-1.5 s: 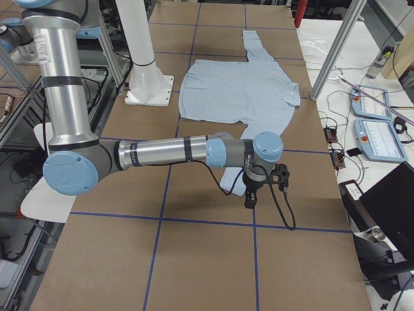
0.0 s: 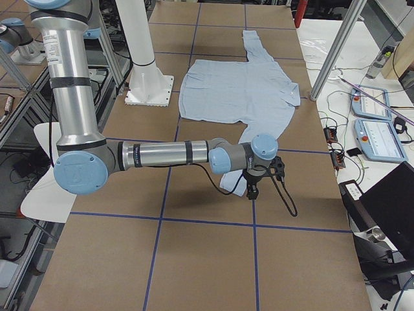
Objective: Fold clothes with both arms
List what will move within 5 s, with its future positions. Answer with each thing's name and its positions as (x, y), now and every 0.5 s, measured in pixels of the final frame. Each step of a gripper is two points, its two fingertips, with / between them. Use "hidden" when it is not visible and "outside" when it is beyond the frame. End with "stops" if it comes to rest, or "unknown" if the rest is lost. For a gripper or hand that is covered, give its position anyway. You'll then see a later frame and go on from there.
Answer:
robot's right gripper: (246, 176)/(249, 196) (246, 179)/(248, 199) (243, 181)/(245, 199) (243, 182)/(245, 200) (241, 183)/(243, 201) (241, 185)/(242, 200) (240, 187)/(241, 199) (241, 192)/(241, 193) (245, 176)/(245, 176) (243, 133)/(243, 133) (254, 105)/(254, 105)

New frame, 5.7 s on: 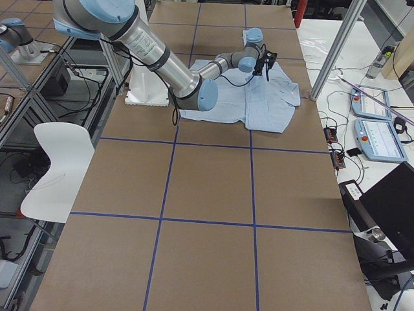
robot's left gripper: outside outside outside outside (243, 2)/(238, 6) (245, 12)/(243, 16) (245, 23)/(242, 27) (244, 27)/(243, 31) (244, 30)/(243, 34) stops
robot's right gripper: (261, 75)/(260, 75) (256, 65)/(256, 65) (257, 63)/(257, 63) (261, 57)/(259, 61) (261, 53)/(253, 65) (255, 66)/(249, 78) (254, 72)/(247, 85) stops

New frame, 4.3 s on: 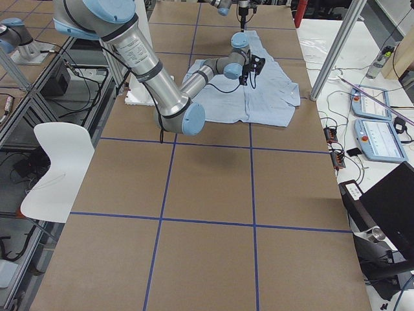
robot's left gripper: (243, 30)/(242, 34) (243, 30)/(242, 34) (243, 31)/(242, 34) (245, 30)/(244, 33) (245, 29)/(244, 33) (245, 30)/(244, 33) (244, 30)/(244, 33) (244, 30)/(244, 33) (244, 32)/(244, 33) (245, 33)/(245, 33) (252, 32)/(252, 32)

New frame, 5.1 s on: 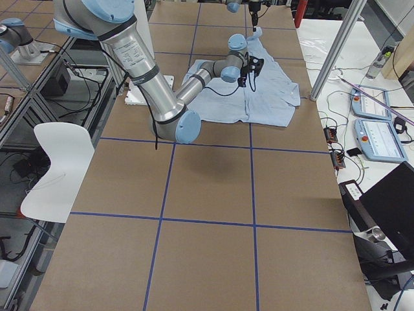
robot's left gripper: (254, 33)/(254, 33) (252, 53)/(252, 53) (251, 67)/(251, 67) (248, 81)/(248, 81) (243, 85)/(247, 85) (237, 79)/(243, 79) (232, 65)/(234, 65) (231, 59)/(232, 59) (229, 59)/(230, 59) stops
robot's right gripper: (251, 73)/(245, 86) (258, 87)/(254, 101) (257, 102)/(255, 117) (257, 107)/(255, 122) (257, 110)/(254, 125) (247, 101)/(243, 115) (219, 95)/(212, 106) (201, 103)/(192, 113) (194, 112)/(185, 121) (191, 112)/(180, 120) (190, 113)/(180, 120)

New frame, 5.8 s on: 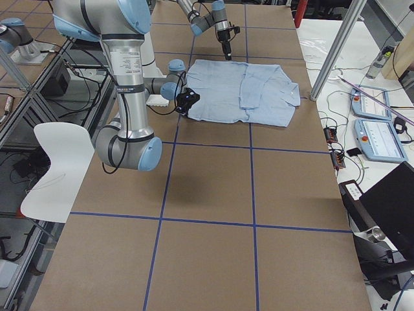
robot's left gripper: (228, 61)/(230, 61) (225, 59)/(227, 60) (211, 58)/(212, 60) (200, 59)/(202, 60) (198, 61)/(201, 63) (197, 63)/(200, 65) (195, 62)/(197, 65) (195, 62)/(197, 64) (196, 61)/(197, 62) (196, 61)/(196, 61) (192, 58)/(192, 58)
robot's right gripper: (187, 116)/(187, 116) (187, 114)/(187, 114) (187, 113)/(187, 114) (187, 113)/(187, 113) (187, 113)/(187, 113) (187, 113)/(187, 113) (187, 113)/(187, 113) (187, 113)/(187, 113) (187, 114)/(187, 114) (187, 113)/(187, 113) (187, 106)/(187, 107)

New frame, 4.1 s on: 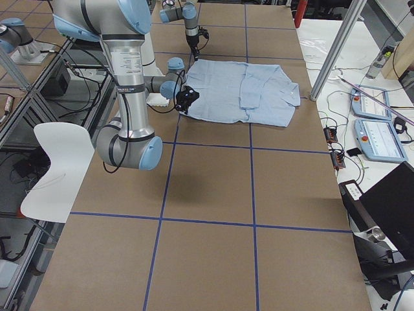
light blue shirt: (238, 93) (238, 92) (238, 91) (239, 90) (242, 91) (245, 91) (250, 92) (254, 93) (255, 93) stops
robot's left gripper: (197, 61)/(197, 61) (196, 60)/(196, 60) (190, 57)/(190, 57) (185, 49)/(185, 49) (193, 46)/(193, 46) (216, 42)/(216, 42) (234, 45)/(234, 45) (253, 50)/(253, 50) (267, 51)/(267, 51) (273, 57)/(273, 57) (272, 60)/(272, 60)
robot's right gripper: (187, 114)/(187, 114) (187, 112)/(187, 112) (185, 105)/(185, 105) (180, 101)/(180, 101) (192, 99)/(192, 99) (218, 98)/(218, 98) (240, 100)/(240, 100) (262, 107)/(262, 107) (280, 113)/(279, 113) (283, 120)/(283, 120) (283, 120)/(282, 120)

